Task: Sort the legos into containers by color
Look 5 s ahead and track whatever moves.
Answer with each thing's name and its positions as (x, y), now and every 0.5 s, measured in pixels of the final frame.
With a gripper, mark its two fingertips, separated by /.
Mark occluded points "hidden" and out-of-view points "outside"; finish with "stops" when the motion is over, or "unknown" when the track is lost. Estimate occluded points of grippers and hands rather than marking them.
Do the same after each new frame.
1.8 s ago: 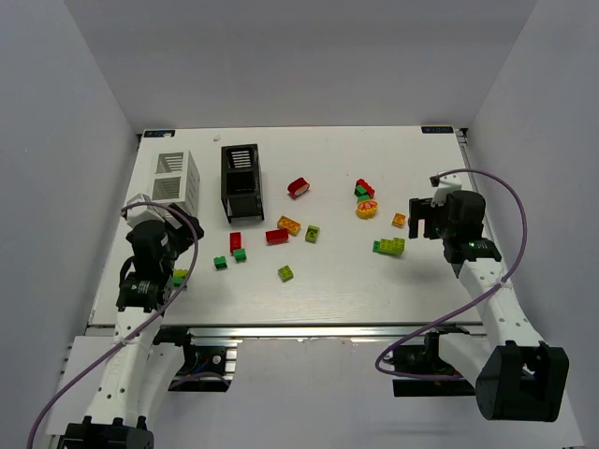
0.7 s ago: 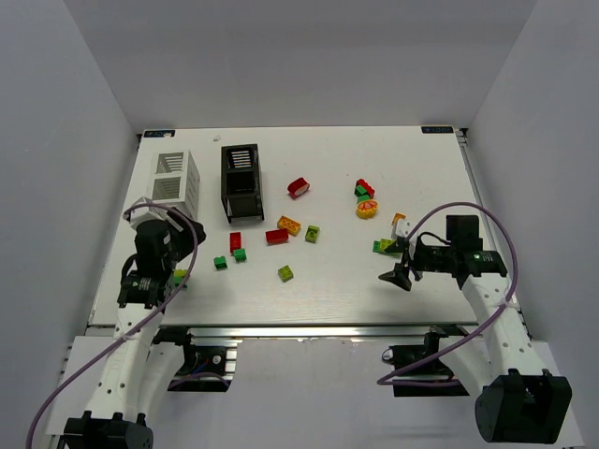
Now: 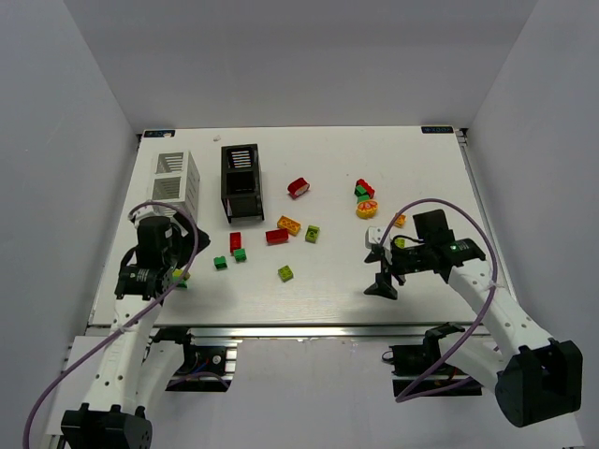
dark green lego brick: (178, 282) (178, 282) (178, 282) (178, 282) (178, 282) (178, 282) (178, 282) (186, 280) (192, 280) stops
robot's left gripper: (180, 254)/(205, 235) (185, 264)/(209, 244) (185, 266)/(211, 248) (178, 273)/(207, 261) (171, 267)/(201, 260) (173, 275)/(203, 269) (162, 275)/(191, 266) (166, 277)/(194, 268) (183, 288)/(207, 275) (179, 283)/(201, 268) (179, 277)/(197, 264)

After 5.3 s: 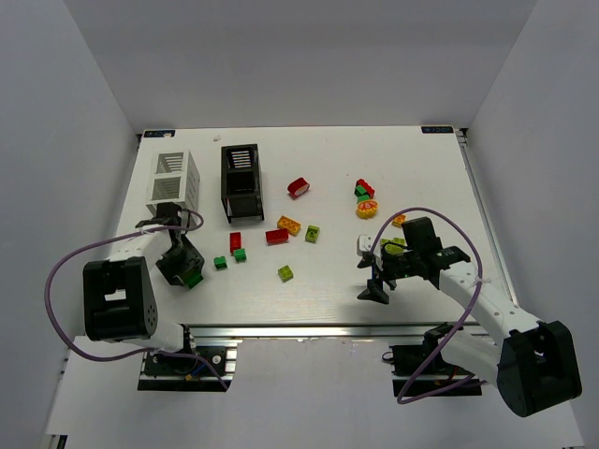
dark green lego brick: (194, 280) (193, 280) (223, 248) (249, 234) (255, 233) (254, 233) (255, 235) (255, 236) (275, 240) (261, 181) (248, 156)
small lime lego brick: (189, 274) (189, 274) (218, 245) (242, 233) (248, 233) (247, 233) (246, 235) (245, 236) (238, 216) hidden hidden
robot's left gripper: (181, 284)/(197, 272) (181, 281)/(195, 272) (206, 246)/(217, 233) (249, 235)/(256, 220) (251, 235)/(256, 220) (252, 234)/(256, 219) (251, 236)/(255, 221) (248, 236)/(253, 221) (235, 220)/(244, 205) (208, 208)/(222, 197) (197, 210)/(212, 199)
robot's right gripper: (356, 296)/(357, 268) (357, 296)/(357, 268) (332, 275)/(335, 265) (270, 238)/(283, 230) (255, 237)/(271, 230) (251, 234)/(267, 227) (249, 232)/(261, 226) (250, 234)/(256, 230) (269, 242)/(274, 235) (263, 170)/(269, 163) (239, 152)/(245, 147)

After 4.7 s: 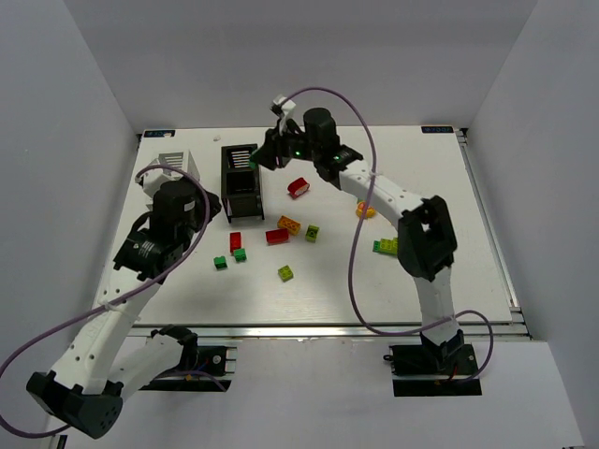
dark green lego brick: (255, 159) (245, 154) (238, 151) hidden hidden hidden hidden hidden hidden hidden hidden
robot's left gripper: (201, 208)/(215, 196) (197, 210)/(212, 199) (196, 210)/(211, 199) (199, 209)/(213, 197) (207, 205)/(221, 194) (186, 188)/(197, 175) (167, 154)/(178, 142) (163, 164)/(175, 153) (160, 166)/(174, 154) (166, 155)/(170, 152) (197, 184)/(215, 172)
robot's right gripper: (252, 158)/(258, 152) (237, 151)/(244, 146) (234, 149)/(241, 145) (232, 151)/(246, 141) (270, 145)/(272, 142) (319, 199)/(322, 187) (339, 208)/(339, 208) (341, 210)/(341, 209) (341, 212)/(342, 208) (341, 215)/(344, 205) (351, 205)/(362, 196)

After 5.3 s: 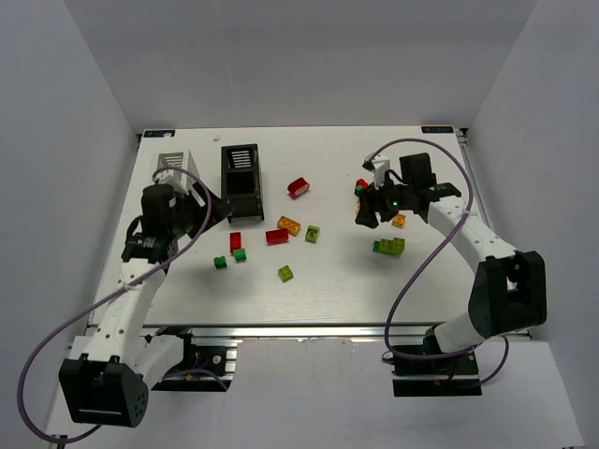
small dark green lego brick: (378, 247) (378, 247) (378, 247) (378, 247) (361, 236) (311, 239) (301, 244) (301, 243) (301, 242) (296, 237) (281, 218)
long lime lego brick: (391, 247) (391, 247) (391, 247) (391, 247) (374, 238) (324, 241) (315, 244) (314, 243) (314, 242) (317, 240) (327, 237)
robot's left gripper: (214, 217)/(232, 206) (217, 246)/(233, 233) (215, 246)/(233, 233) (216, 249)/(233, 236) (243, 243)/(256, 231) (282, 238)/(294, 228) (291, 241)/(302, 233) (300, 238)/(303, 236) (300, 239)/(302, 237) (299, 231)/(302, 230) (279, 215)/(282, 214)
robot's right gripper: (356, 221)/(369, 210) (379, 243)/(387, 224) (384, 254)/(387, 234) (387, 255)/(389, 244) (369, 243)/(370, 234) (321, 248)/(321, 238) (311, 252)/(311, 242) (310, 250)/(311, 240) (310, 251)/(311, 242) (312, 246)/(312, 235) (322, 242)/(323, 232)

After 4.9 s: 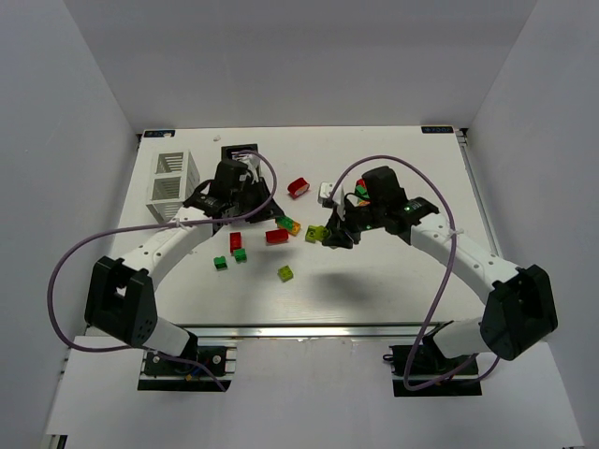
small dark green lego brick: (285, 223) (257, 188) (234, 157) (235, 153) hidden hidden hidden hidden hidden hidden hidden
long lime lego brick: (327, 237) (328, 237) (330, 238) (332, 237) (332, 236) (329, 235) (325, 236) (323, 238) (321, 238) (320, 243) (318, 249)
robot's left gripper: (280, 215)/(283, 214) (265, 162)/(268, 161) (228, 151)/(231, 149) (228, 148)/(233, 145) (225, 152)/(241, 142) (286, 216)/(301, 209) (308, 223)/(320, 216) (314, 232)/(325, 226) (323, 233)/(328, 230) (319, 238)/(325, 235) (311, 245)/(317, 243)

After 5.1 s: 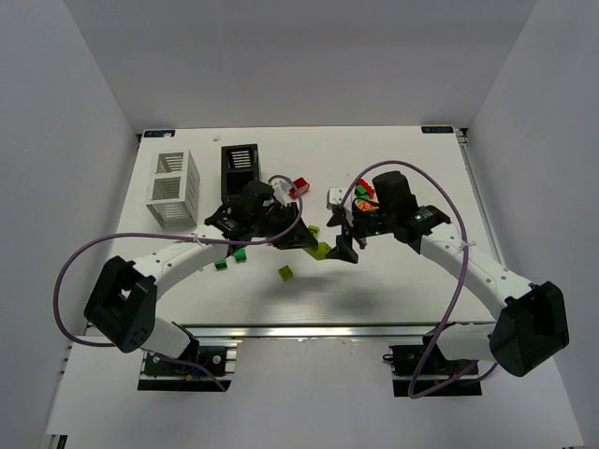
long lime lego brick: (317, 249) (317, 247) (313, 241) (261, 200) (202, 159) (170, 157) hidden hidden hidden hidden hidden
small lime lego brick: (325, 248) (326, 244) (324, 240) (329, 239) (330, 238) (331, 235) (331, 235) (330, 234) (324, 230) (317, 226) (313, 222)
robot's left gripper: (311, 244)/(317, 243) (314, 241)/(320, 239) (311, 237)/(316, 235) (255, 195)/(261, 192) (168, 161)/(173, 155) (152, 154)/(156, 148) (158, 154)/(163, 146) (159, 156)/(167, 144) (217, 185)/(229, 172) (284, 223)/(292, 216) (294, 217)/(292, 211)
robot's right gripper: (324, 255)/(326, 226) (323, 255)/(325, 234) (322, 249)/(323, 238) (326, 246)/(328, 235) (325, 244)/(327, 233) (326, 243)/(329, 232) (326, 243)/(329, 232) (326, 242)/(328, 232) (318, 235)/(320, 224) (309, 244)/(309, 231) (304, 227)/(305, 214)

